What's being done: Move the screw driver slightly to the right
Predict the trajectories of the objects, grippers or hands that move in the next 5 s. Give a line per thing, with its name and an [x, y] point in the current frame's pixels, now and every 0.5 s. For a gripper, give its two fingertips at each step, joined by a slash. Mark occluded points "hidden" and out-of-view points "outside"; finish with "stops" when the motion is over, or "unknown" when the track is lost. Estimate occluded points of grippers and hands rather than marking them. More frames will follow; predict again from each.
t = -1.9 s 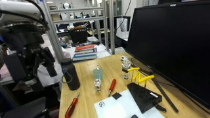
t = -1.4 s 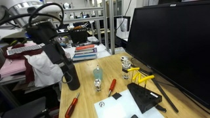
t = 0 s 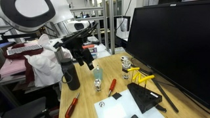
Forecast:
red-handled screwdriver: [112, 87] [112, 87] [112, 87] [112, 87] [112, 87] [112, 87] [112, 87] [112, 87] [112, 87] [112, 85] [109, 78]
gripper: [92, 69]/[83, 65] [107, 70]/[94, 67] [111, 72]/[99, 69] [111, 71]/[99, 69] [113, 80]/[101, 77] [117, 83]/[105, 81] [120, 87]/[109, 85] [119, 87]/[110, 86] [115, 86]/[111, 85] [115, 84]/[112, 83] [114, 74]/[110, 74]

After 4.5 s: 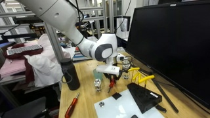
red-handled screwdriver: [112, 84] [109, 78] [105, 79] [103, 88] [103, 101] [104, 112] [104, 117] stops
gripper: [115, 83]/[112, 82] [114, 74]/[110, 74] [111, 77]/[107, 76] [110, 87]/[107, 84] [109, 102]/[107, 97] outside/[106, 114] outside/[106, 116] outside/[109, 106] [114, 112]/[112, 97] [117, 107]/[115, 93] [114, 104]/[112, 90]

